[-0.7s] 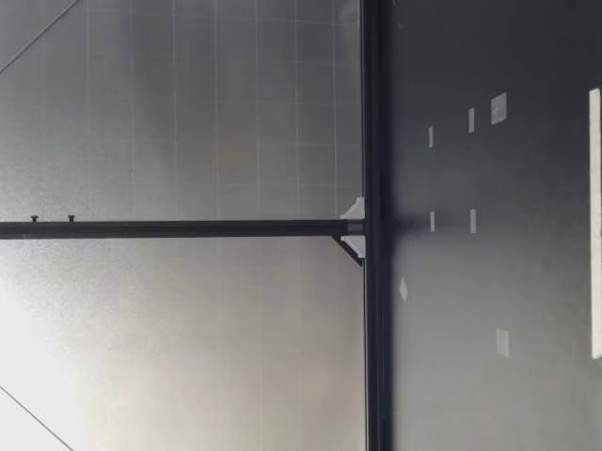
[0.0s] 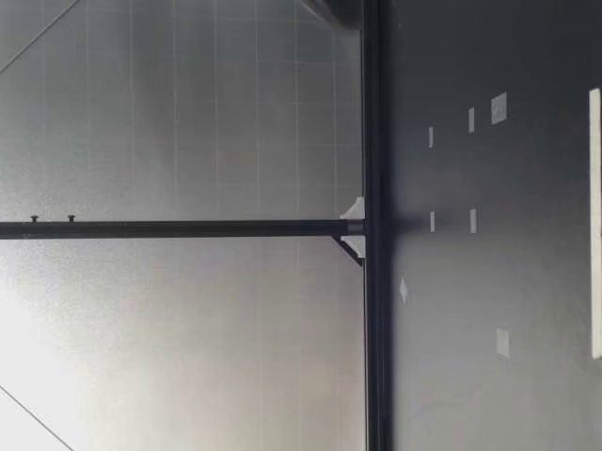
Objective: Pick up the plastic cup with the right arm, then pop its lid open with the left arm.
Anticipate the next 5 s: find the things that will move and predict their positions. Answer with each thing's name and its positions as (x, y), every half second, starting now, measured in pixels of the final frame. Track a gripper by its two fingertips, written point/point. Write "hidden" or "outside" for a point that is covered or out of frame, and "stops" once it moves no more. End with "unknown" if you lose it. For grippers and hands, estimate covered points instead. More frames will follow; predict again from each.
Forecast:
clear plastic cup with lid: hidden hidden hidden hidden hidden hidden hidden hidden hidden (431, 310) (306, 313)
right gripper: outside outside outside outside outside outside outside outside outside (475, 297)/(442, 289) (352, 309)/(328, 299)

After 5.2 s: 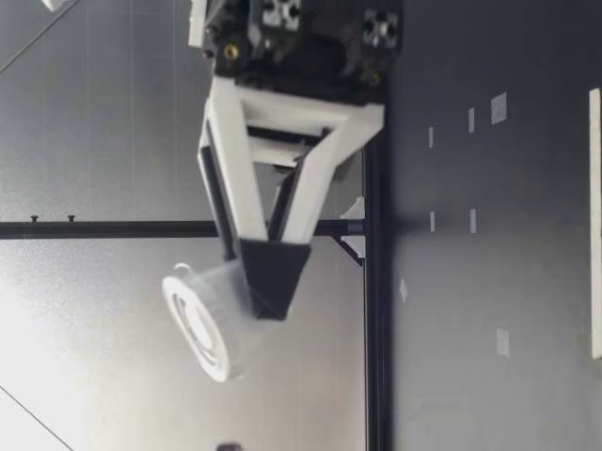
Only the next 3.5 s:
clear plastic cup with lid: (222, 316) (191, 330) (331, 335) (292, 308) (263, 298) (272, 298) (280, 299) (283, 299)
right gripper: (270, 317)/(252, 305) (236, 333)/(224, 318) (372, 344)/(348, 330) (331, 313)/(318, 303) (298, 304)/(299, 295) (307, 304)/(308, 295) (316, 304)/(315, 295) (319, 304)/(318, 295)
left gripper: outside (284, 411)/(159, 435) (257, 409)/(129, 437) (292, 410)/(206, 447) (316, 396)/(327, 442) (329, 388)/(362, 435) (339, 386)/(373, 432) (342, 384)/(376, 430)

